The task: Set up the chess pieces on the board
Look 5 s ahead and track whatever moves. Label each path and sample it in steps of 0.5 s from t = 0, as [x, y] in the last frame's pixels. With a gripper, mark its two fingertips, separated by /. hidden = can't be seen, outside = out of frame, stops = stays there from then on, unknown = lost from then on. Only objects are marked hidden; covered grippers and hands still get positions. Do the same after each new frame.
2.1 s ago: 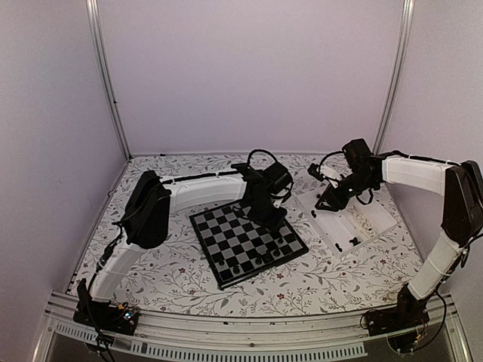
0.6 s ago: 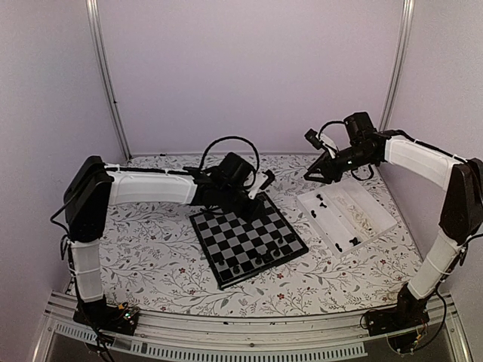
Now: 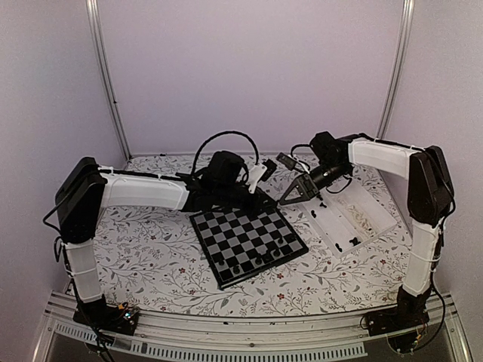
robot's left gripper: [273, 203]/[275, 205] [275, 205]/[277, 207] [276, 206]/[278, 208] [274, 205]/[276, 207] [274, 206]/[276, 208] [272, 205]/[279, 211] [237, 145]/[249, 153] [202, 164]/[216, 169] stops
robot's right gripper: [282, 202]/[283, 202] [279, 201]/[280, 202] [279, 202]/[279, 203] [279, 204]/[279, 204] [278, 204]/[279, 205] [278, 202]/[278, 202] [273, 211]/[274, 210] [266, 238]/[267, 235] [272, 240]/[273, 238] [273, 244]/[274, 240] [269, 237]/[271, 228]

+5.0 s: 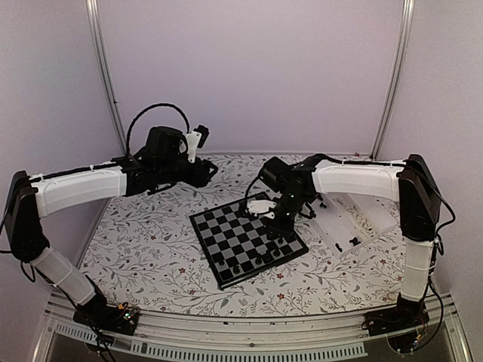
black pawn: [323, 205] [323, 205] [323, 205] [323, 205] hidden hidden hidden hidden [321, 204] [310, 180] [309, 173]
robot's left gripper: [203, 165]/[216, 170] [214, 169]/[225, 175] [229, 180]/[239, 188] [231, 180]/[241, 188] [233, 183]/[242, 191] [236, 187]/[245, 196] [238, 191]/[247, 200] [239, 193]/[247, 203] [241, 192]/[250, 203] [266, 159]/[279, 171] [290, 162]/[304, 173]
robot's right gripper: [270, 239]/[271, 230] [315, 198]/[319, 191] [325, 205]/[329, 200] [320, 203]/[324, 198] [318, 210]/[322, 204] [319, 210]/[323, 205] [320, 209]/[322, 206] [322, 211]/[325, 206] [321, 210]/[323, 208] [308, 166]/[307, 167] [311, 161]/[310, 163]

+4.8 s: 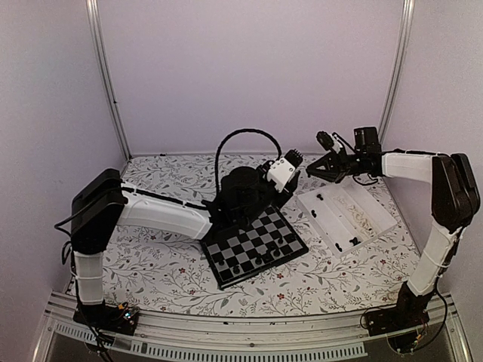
black pawn: [309, 173] hidden hidden hidden [264, 158] hidden hidden [217, 244] [217, 244] [227, 239] [248, 235]
robot's left gripper: [285, 161]/[298, 172] [301, 160]/[312, 169] [305, 161]/[315, 168] [306, 163]/[307, 164] [290, 157]/[291, 158] [222, 221]/[223, 221] [212, 245]/[213, 245] [212, 243]/[218, 245] [213, 243]/[217, 245] [221, 242]/[222, 242] [252, 240]/[253, 240]
robot's right gripper: [309, 170]/[308, 172] [311, 160]/[310, 162] [309, 159]/[308, 161] [309, 157]/[307, 160] [327, 156]/[327, 159] [329, 168]/[333, 167] [329, 170]/[333, 168] stops

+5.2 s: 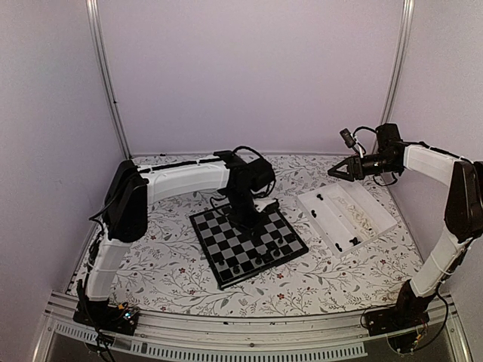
black pawn: [253, 237] [261, 245] stops
black chess piece: [313, 213] [313, 213] [313, 213] [313, 213] [313, 213] [313, 213] [313, 213] [313, 213] [314, 213] [317, 207] [318, 199]
robot's left gripper: [256, 242]/[257, 242] [260, 245]/[261, 245] [260, 246]/[262, 247] [260, 242]/[265, 244] [263, 174]/[269, 179] [247, 179]/[254, 185] [232, 160]/[241, 166] [230, 160]/[239, 166] [231, 163]/[240, 169] [236, 168]/[245, 174] [278, 182]/[285, 184]
robot's right gripper: [329, 173]/[332, 171] [329, 174]/[332, 172] [328, 175]/[332, 173] [329, 173]/[333, 171] [352, 143]/[363, 136] [319, 192]/[325, 188] [316, 216]/[323, 212] [311, 217]/[317, 213] [314, 216]/[319, 213] [320, 220]/[322, 218] [319, 200]/[321, 197]

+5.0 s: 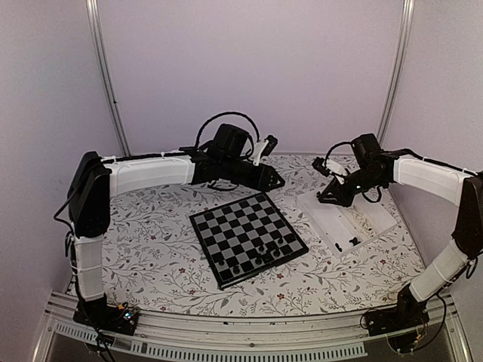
black chess piece: [319, 198] [308, 202] [304, 203] [304, 203] [304, 203] [303, 206] [284, 198] hidden hidden hidden hidden
robot's left gripper: [276, 182]/[283, 183] [296, 196]/[301, 195] [302, 198]/[305, 197] [302, 200]/[306, 199] [303, 200]/[305, 200] [301, 200]/[302, 200] [282, 192]/[283, 193] [295, 220]/[296, 222] [300, 231]/[301, 233] [299, 238]/[300, 241] [297, 240]/[299, 244]
robot's right gripper: [320, 200]/[322, 197] [308, 206]/[309, 202] [305, 209]/[305, 205] [303, 208]/[304, 204] [303, 208]/[304, 204] [302, 212]/[304, 202] [324, 235]/[326, 224] [332, 219]/[339, 208] [337, 221]/[346, 212] stops

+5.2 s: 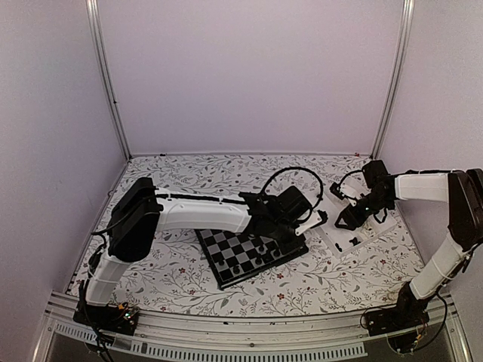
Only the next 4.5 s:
black chess piece: [339, 247] [339, 247] [339, 249] [339, 244] [339, 238] [331, 213] [321, 200] [315, 198] [309, 199] [286, 202]
black pawn: [319, 197] [319, 197] [319, 198] [317, 206] [325, 210] stops
robot's left gripper: [297, 238]/[300, 244] [301, 215]/[306, 224] [300, 211]/[306, 220] [299, 214]/[305, 222] [299, 216]/[304, 224] [293, 202]/[300, 206] [307, 192]/[311, 191] [311, 196]/[315, 194] [311, 196]/[313, 195] [287, 197]/[288, 197]
robot's right gripper: [337, 225]/[345, 216] [343, 232]/[347, 223] [339, 247]/[341, 236] [338, 244]/[340, 237] [339, 240]/[342, 234] [333, 218]/[335, 209] [320, 202]/[320, 191] [312, 202]/[311, 190] [310, 202]/[309, 191] [322, 196]/[324, 178]

